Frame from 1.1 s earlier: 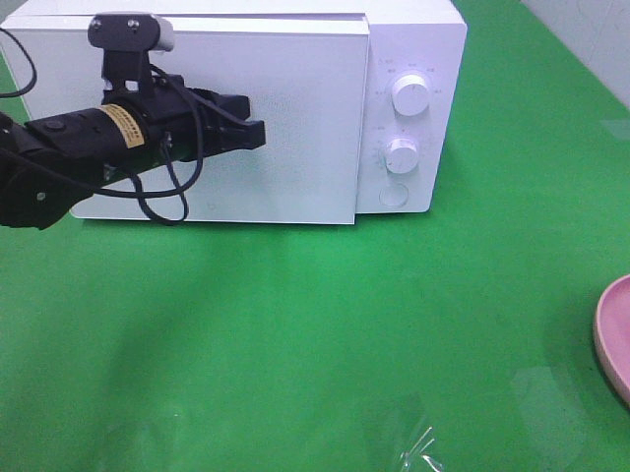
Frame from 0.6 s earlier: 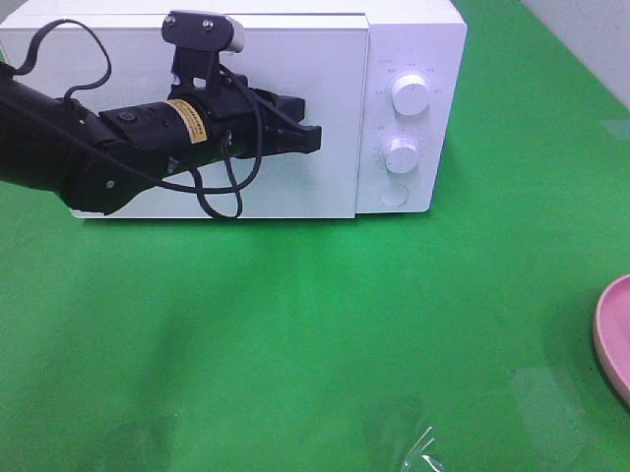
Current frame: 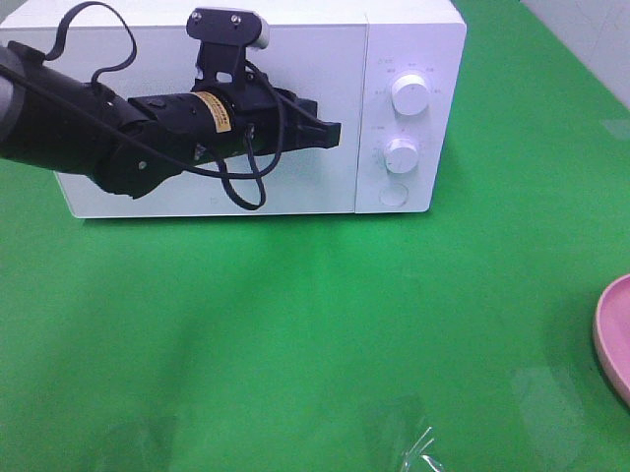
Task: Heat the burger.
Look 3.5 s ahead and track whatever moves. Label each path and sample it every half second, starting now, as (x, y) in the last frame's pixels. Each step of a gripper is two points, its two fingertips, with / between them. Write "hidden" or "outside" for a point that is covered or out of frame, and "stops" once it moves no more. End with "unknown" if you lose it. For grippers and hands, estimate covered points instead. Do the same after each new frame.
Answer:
black robot gripper: (339, 135)/(316, 109) (376, 238)/(372, 207) (232, 215)/(224, 189) (87, 192)/(75, 170) outside outside outside outside

